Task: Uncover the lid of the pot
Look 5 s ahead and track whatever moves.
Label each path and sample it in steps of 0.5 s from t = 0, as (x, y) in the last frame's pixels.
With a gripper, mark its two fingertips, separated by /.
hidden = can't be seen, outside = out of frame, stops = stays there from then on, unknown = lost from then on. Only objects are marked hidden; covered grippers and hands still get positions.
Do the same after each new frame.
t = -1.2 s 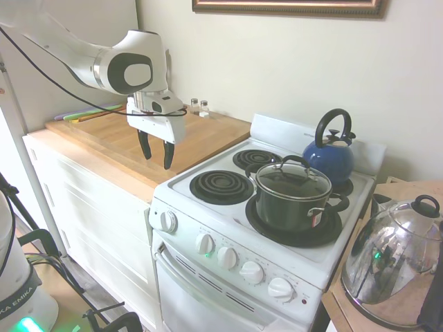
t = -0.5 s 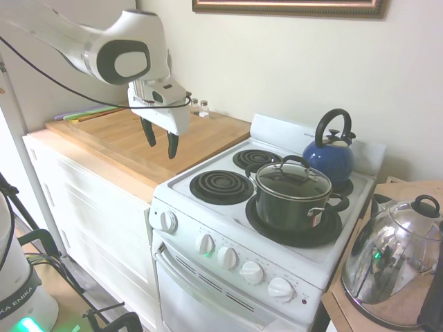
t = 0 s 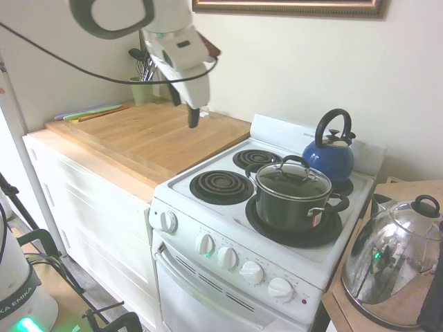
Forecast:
glass lid with black handle: (293, 178) (293, 178) (293, 178) (293, 178) (293, 178) (296, 177) (296, 170) (297, 162) (288, 153) (220, 134) (153, 115)
gripper: (190, 125)/(175, 106) (265, 137)/(257, 111) (299, 161)/(296, 136) (297, 171)/(295, 149) (304, 169)/(301, 152) (305, 167)/(303, 160) (304, 163)/(303, 163) (306, 160)/(306, 160) (295, 132)/(295, 132) (218, 95)/(218, 95) (151, 101)/(151, 101)

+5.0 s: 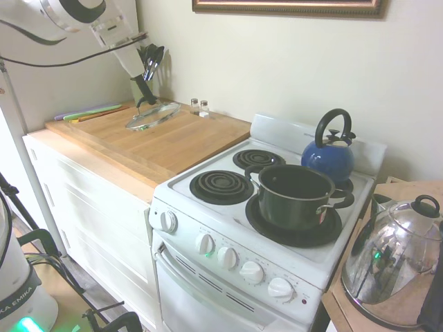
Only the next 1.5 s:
glass lid with black handle: (153, 115) (164, 130) (166, 137) (167, 142)
gripper: (151, 101)/(151, 101) (163, 117)/(163, 117) (168, 125)/(168, 125) (170, 130)/(170, 130)

